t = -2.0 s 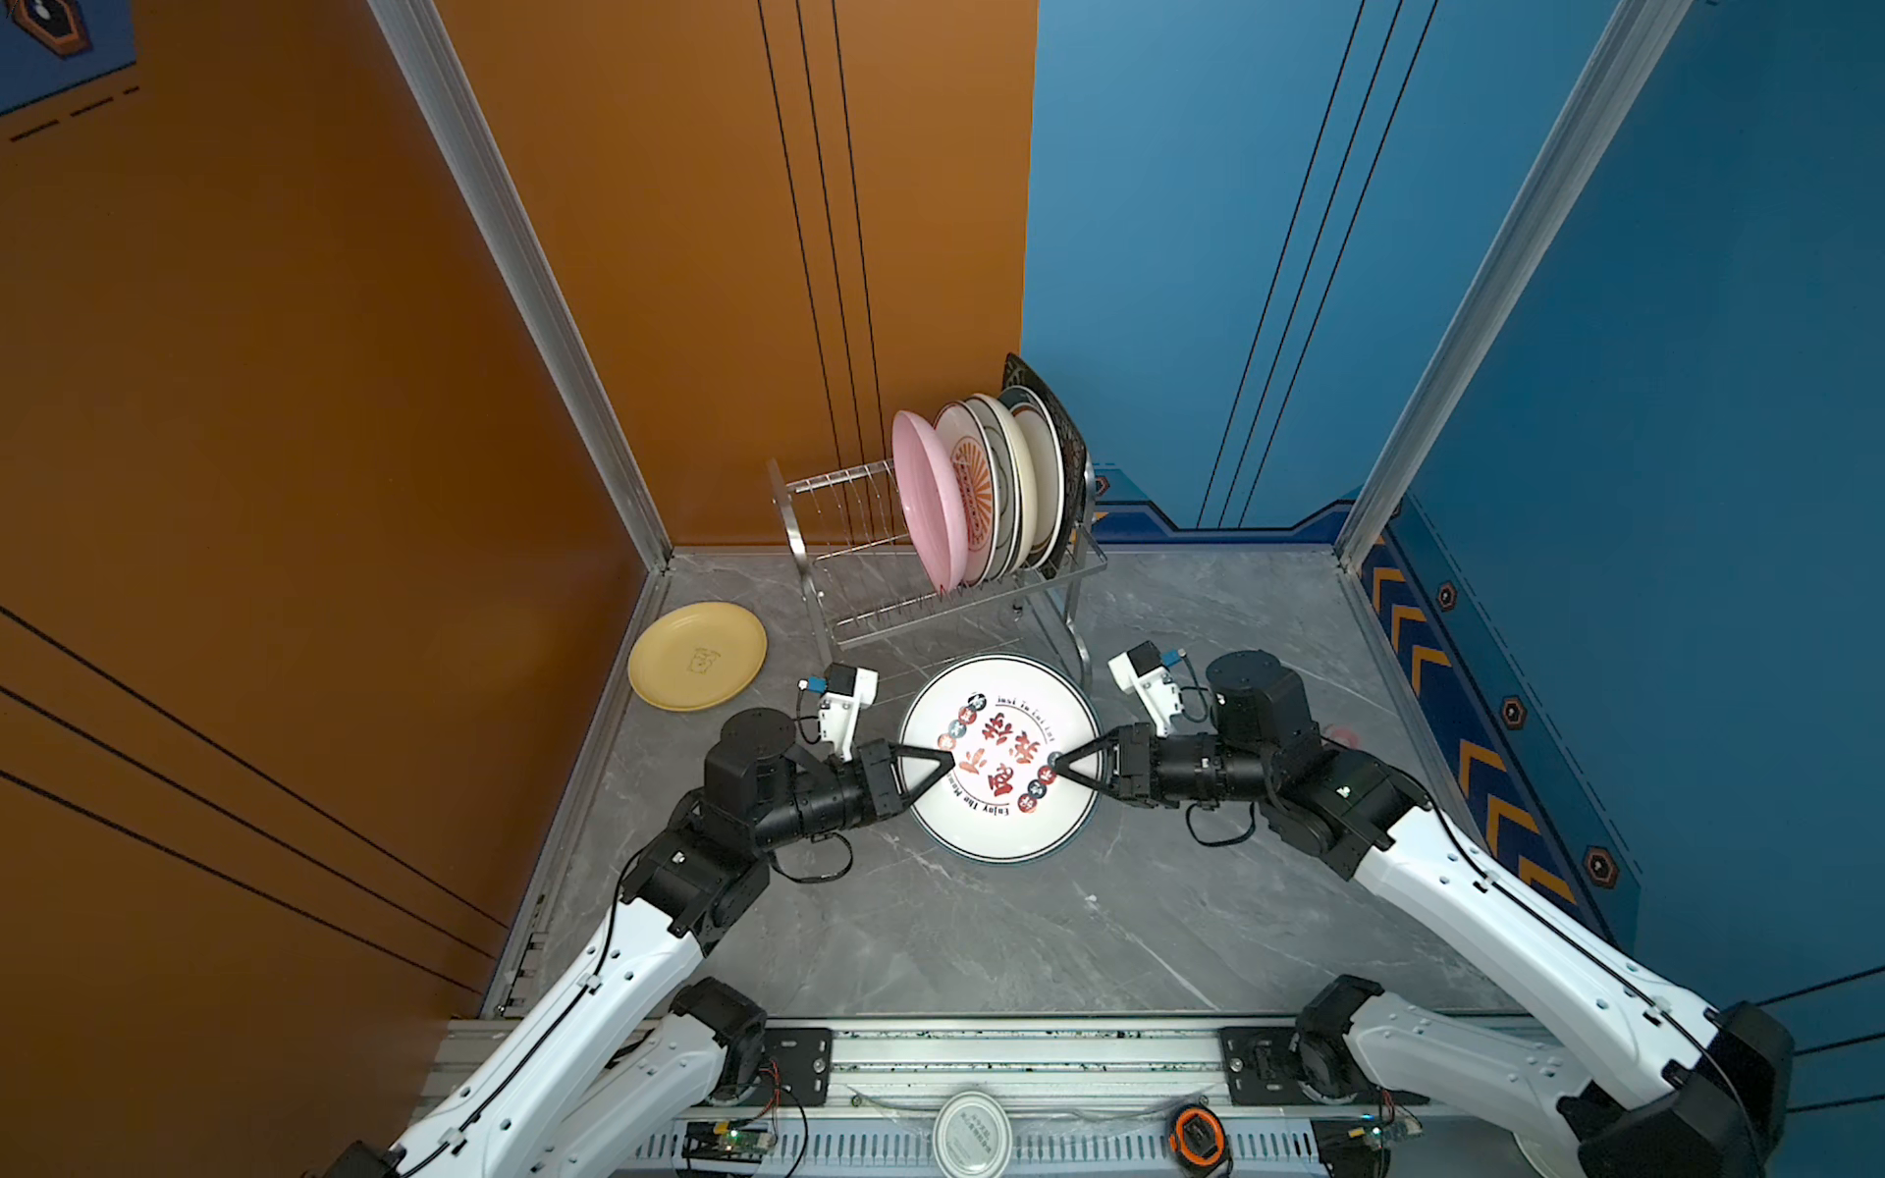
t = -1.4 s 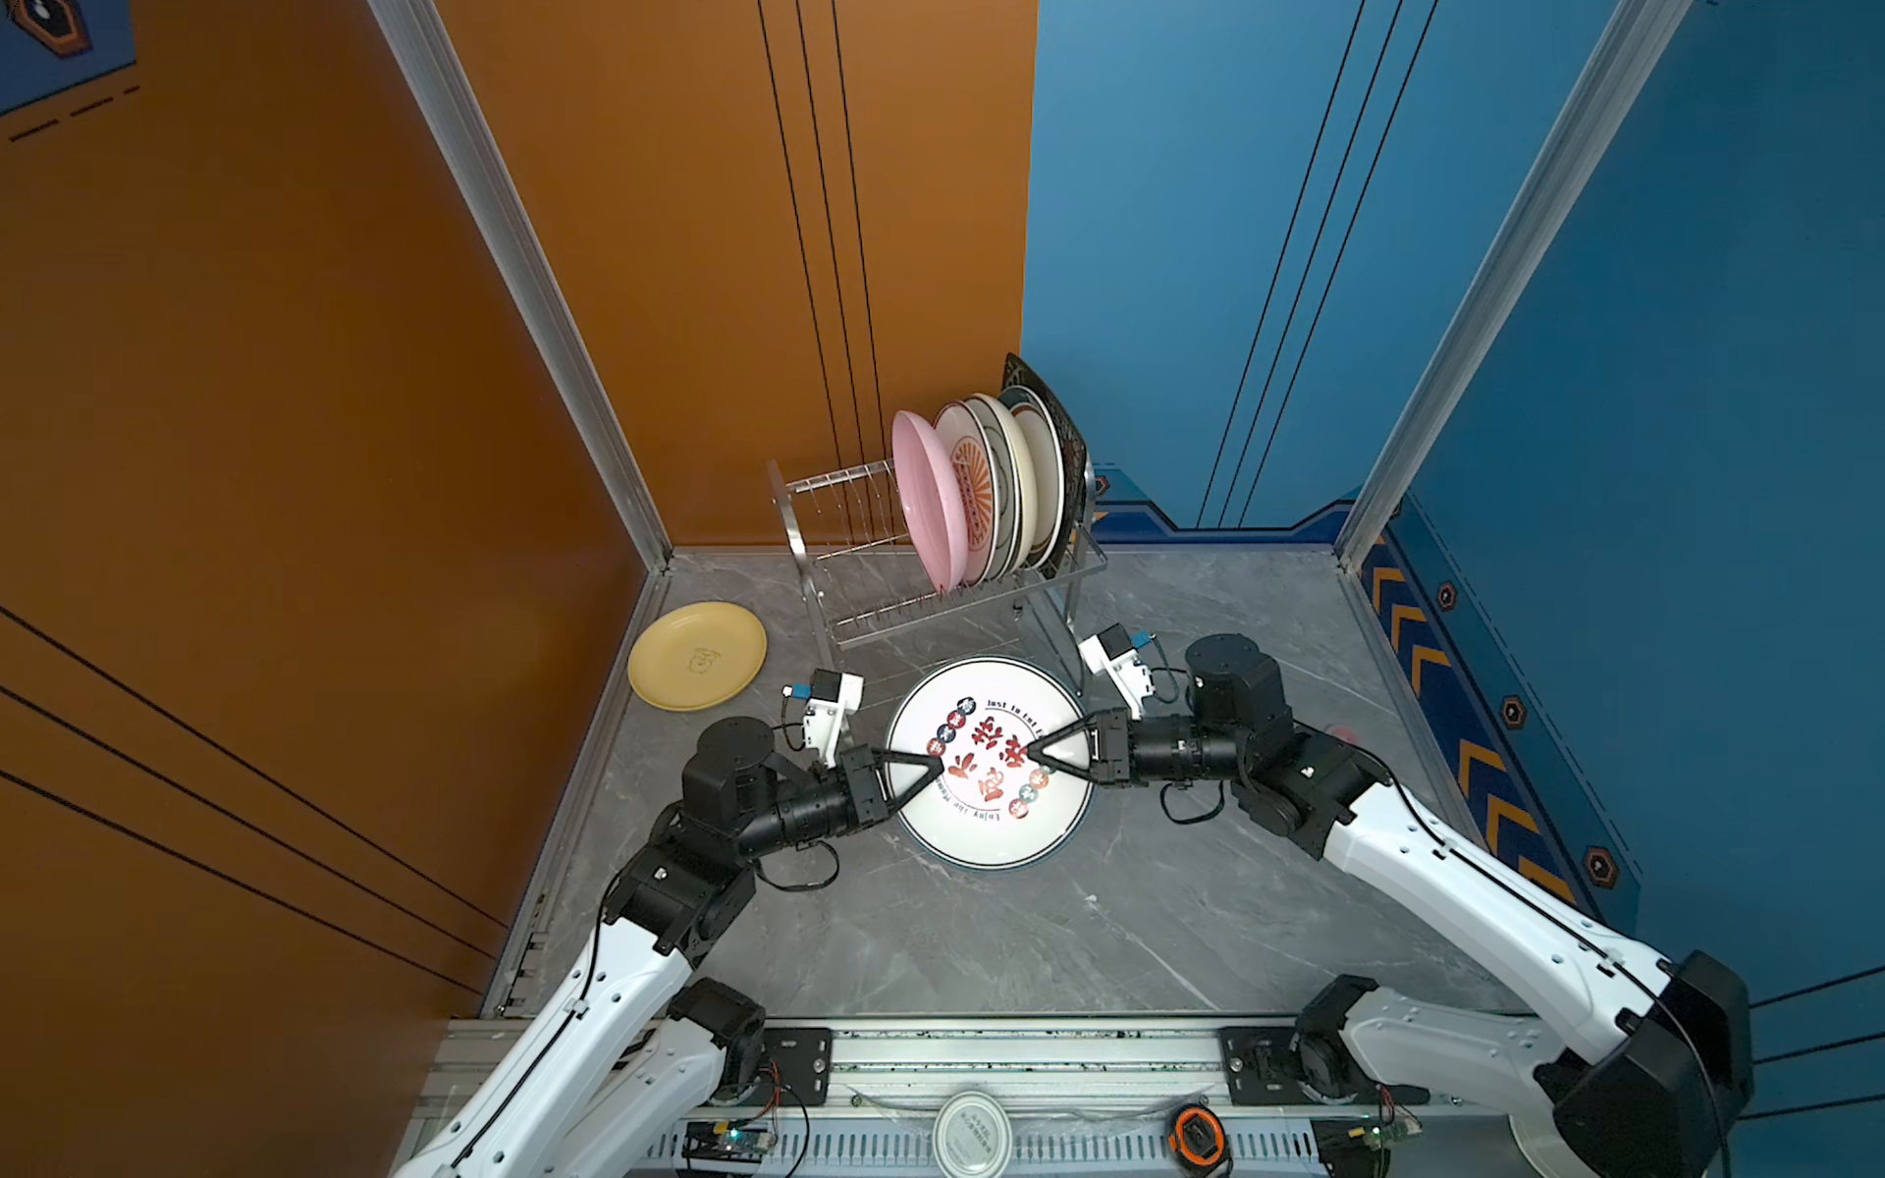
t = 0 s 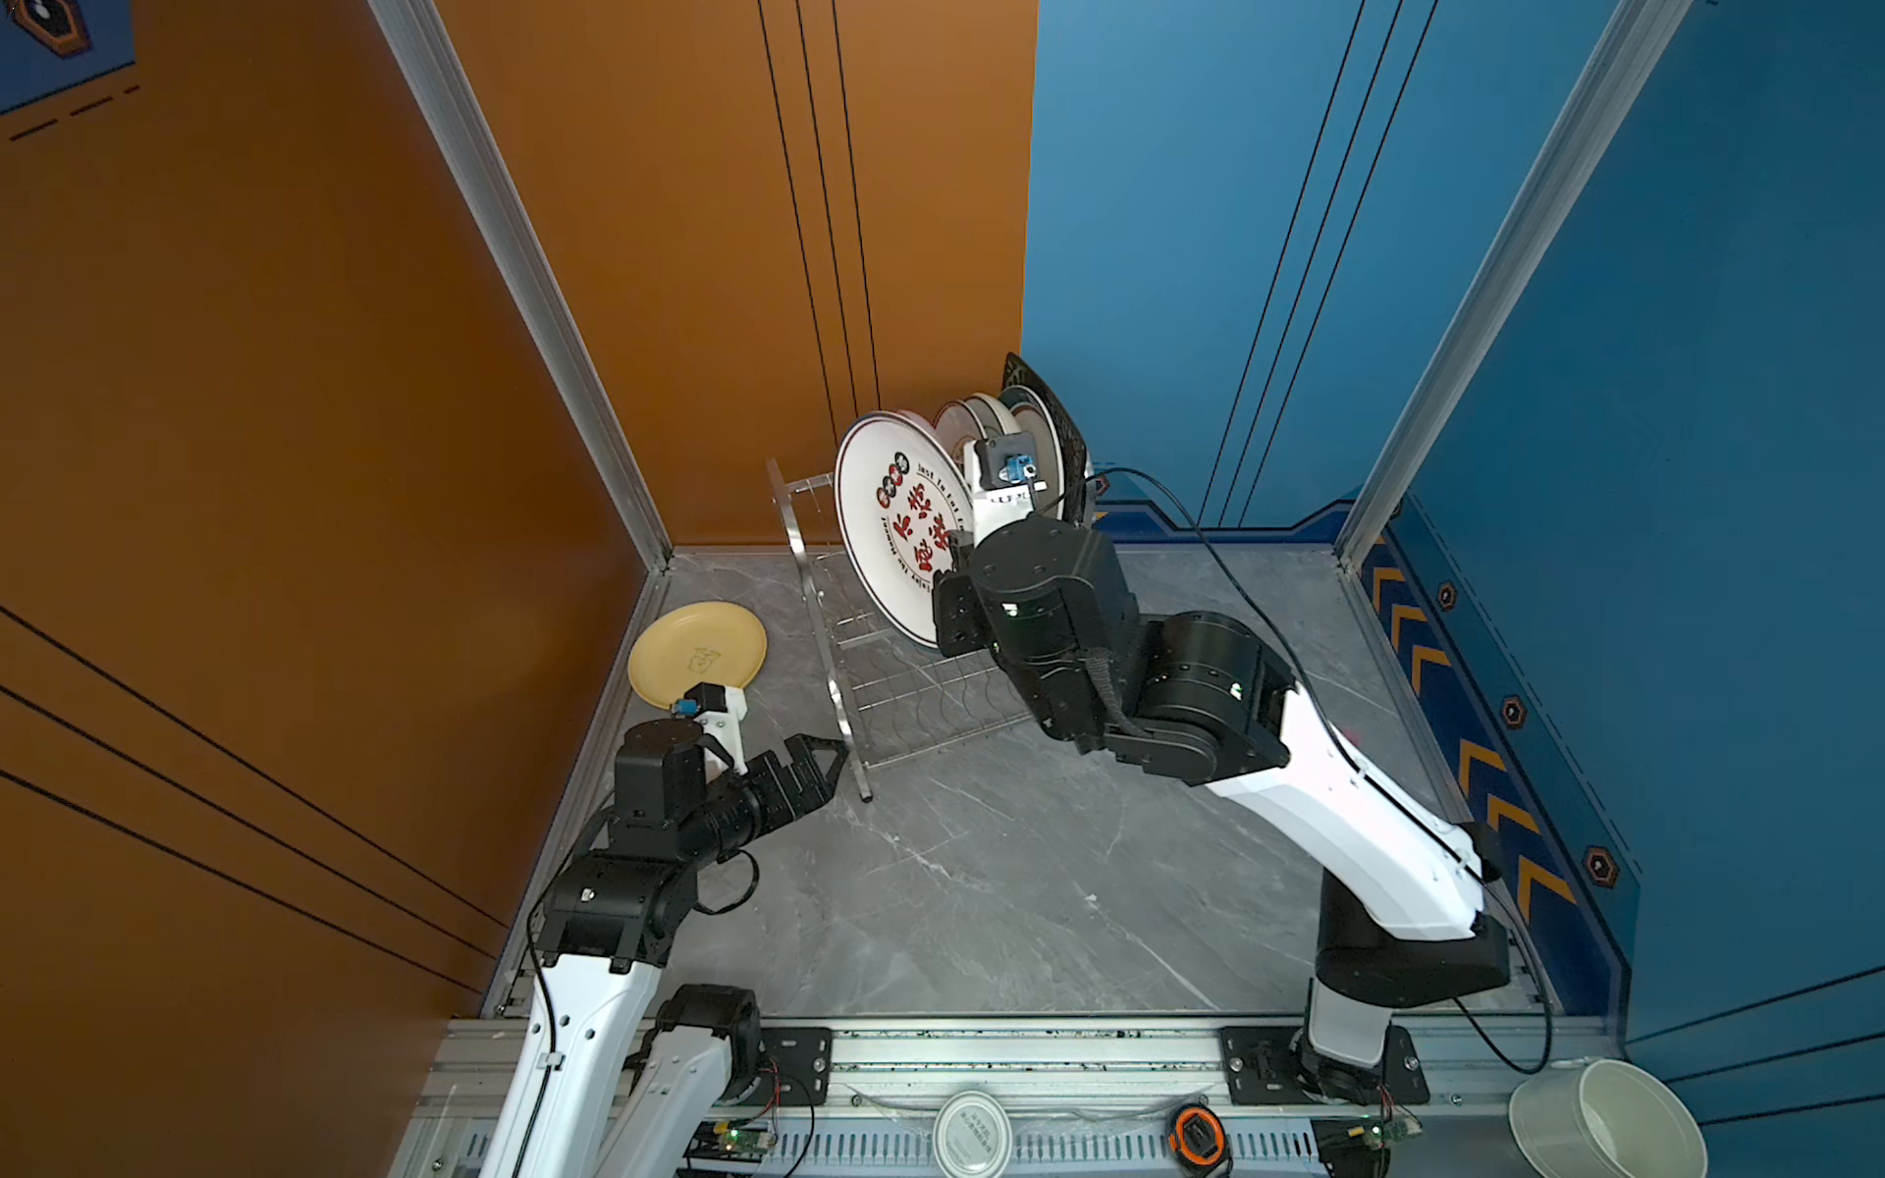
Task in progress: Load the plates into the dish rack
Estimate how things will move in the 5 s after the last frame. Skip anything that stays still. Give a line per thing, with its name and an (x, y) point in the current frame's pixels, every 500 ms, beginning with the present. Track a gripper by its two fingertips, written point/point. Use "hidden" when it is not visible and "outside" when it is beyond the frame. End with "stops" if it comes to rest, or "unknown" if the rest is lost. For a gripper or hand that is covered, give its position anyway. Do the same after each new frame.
white plate with red pattern: (907, 530) (890, 496) (882, 488) (888, 489) (896, 491) (909, 498) stops
robot's left gripper: (786, 780)/(845, 749) (784, 780)/(844, 749) (784, 780)/(844, 749) (781, 783)/(842, 752) (779, 784)/(839, 752) (777, 784)/(838, 751) (775, 783)/(835, 750) (763, 783)/(824, 745) (728, 787)/(787, 737) (695, 780)/(743, 724) (685, 732)/(716, 689)
robot's right gripper: (959, 536)/(967, 535) (925, 502)/(933, 501) (914, 493)/(920, 492) (928, 482)/(934, 481) (924, 495)/(930, 494) (908, 505)/(941, 499) (900, 501)/(960, 489) (932, 539)/(1010, 524) (1045, 632)/(1117, 628) (1125, 669)/(1189, 683) (1149, 680)/(1209, 704)

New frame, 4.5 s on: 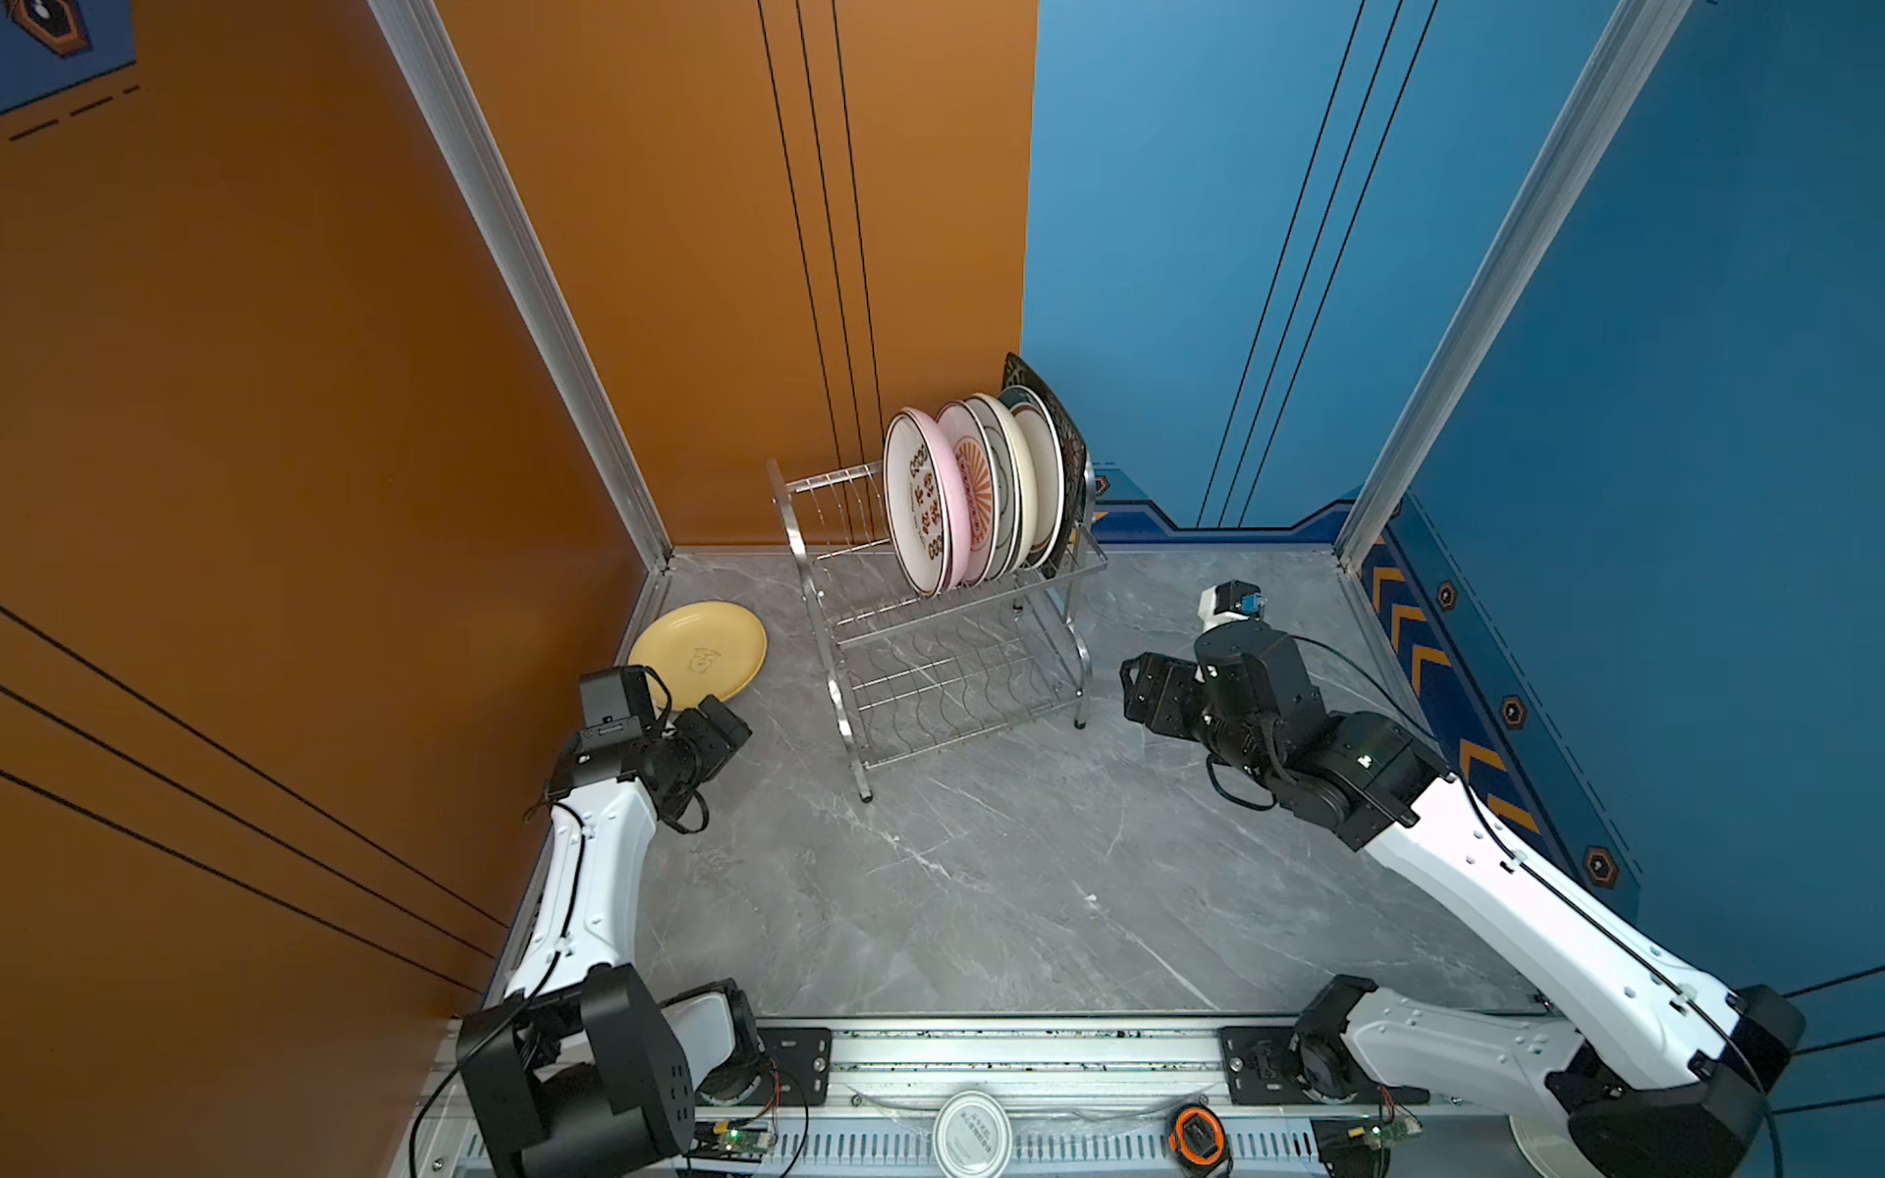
yellow plate: (698, 654) (698, 654) (698, 654) (698, 654) (702, 650) (711, 644) (710, 665) (699, 695) (719, 713) (750, 745) (790, 782)
robot's left gripper: (695, 780)/(743, 724) (685, 732)/(716, 689) (684, 717)/(706, 683) (682, 718)/(700, 688) (684, 711)/(698, 686) (685, 691)/(687, 687) (671, 716)/(673, 711) (654, 753)/(656, 749) (675, 778)/(677, 773) (692, 813)/(695, 808) (736, 859)/(739, 854)
robot's right gripper: (1125, 669)/(1189, 683) (1149, 680)/(1209, 704) (1171, 674)/(1226, 705) (1172, 674)/(1227, 706) (1171, 667)/(1225, 699) (1169, 662)/(1223, 695) (1160, 664)/(1214, 696) (1125, 679)/(1180, 706) (1087, 691)/(1143, 712) (1048, 714)/(1104, 726) (983, 747)/(1032, 746)

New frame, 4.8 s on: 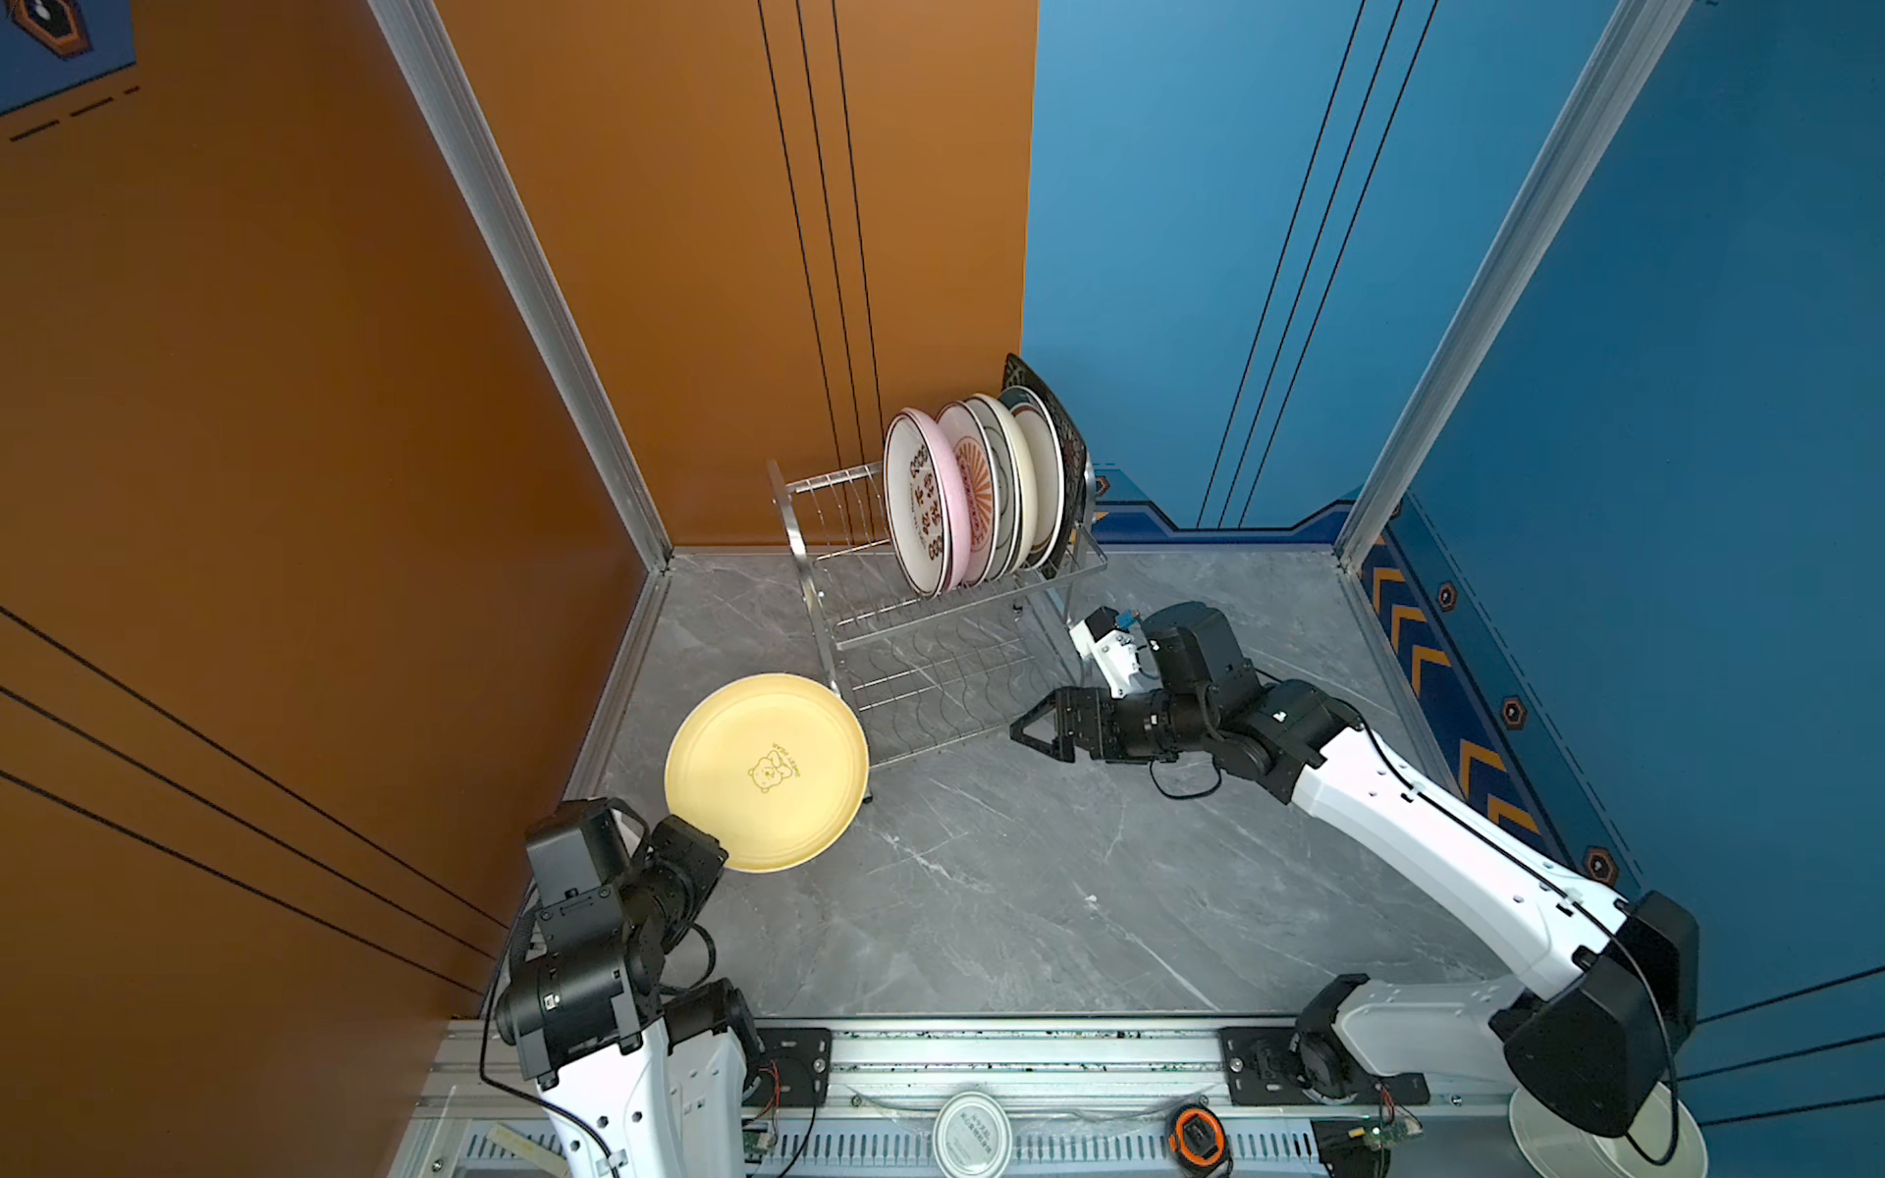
yellow plate: (766, 772) (827, 799) (851, 807) (860, 819) (866, 822) (937, 767) (971, 643) (927, 524) (870, 498) stops
robot's left gripper: (711, 845)/(714, 840) (767, 868)/(770, 863) (787, 870)/(790, 866) (795, 877)/(798, 873) (782, 881)/(806, 853) (737, 855)/(794, 799) (737, 805)/(796, 755) (751, 801)/(806, 753) stops
robot's right gripper: (1013, 733)/(1065, 737) (942, 757)/(984, 755) (899, 805)/(940, 797) (887, 795)/(913, 791) (905, 793)/(913, 792) (980, 749)/(990, 748) (1036, 629)/(1048, 627) (973, 508)/(989, 505) (909, 490)/(924, 487) (892, 488)/(906, 485) (896, 483)/(910, 480)

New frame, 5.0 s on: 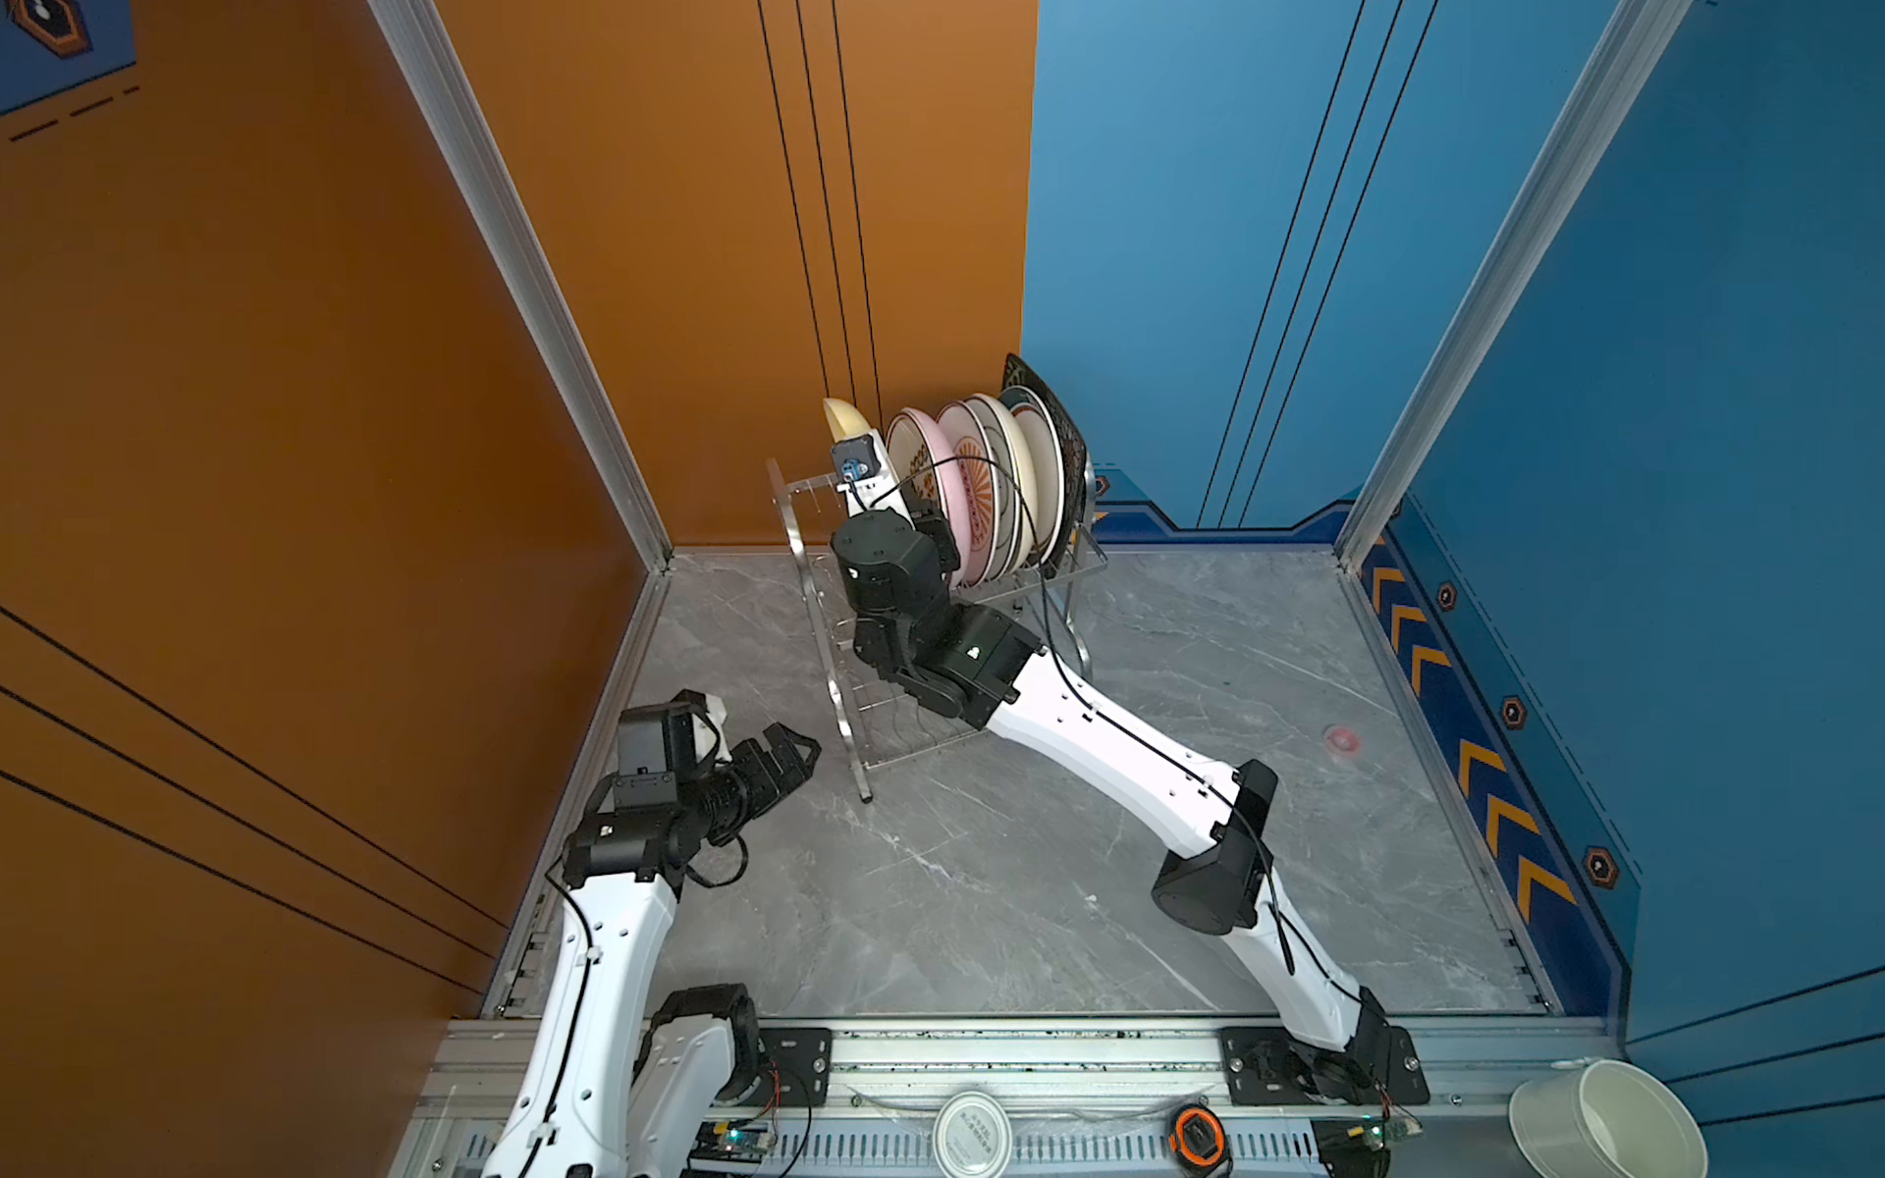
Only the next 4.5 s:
robot's left gripper: (762, 791)/(818, 747) (762, 791)/(818, 747) (762, 790)/(817, 746) (762, 789)/(817, 745) (758, 787)/(815, 744) (724, 759)/(794, 730) (709, 726)/(783, 710) (705, 714)/(779, 706) (732, 709)/(804, 706) (739, 719)/(810, 715)
robot's right gripper: (897, 484)/(910, 481) (899, 497)/(912, 494) (886, 509)/(923, 501) (879, 497)/(938, 485) (899, 511)/(990, 487) (1083, 607)/(1180, 594) (1230, 673)/(1315, 681) (1240, 698)/(1315, 710) (1233, 694)/(1304, 704) (1212, 708)/(1284, 713)

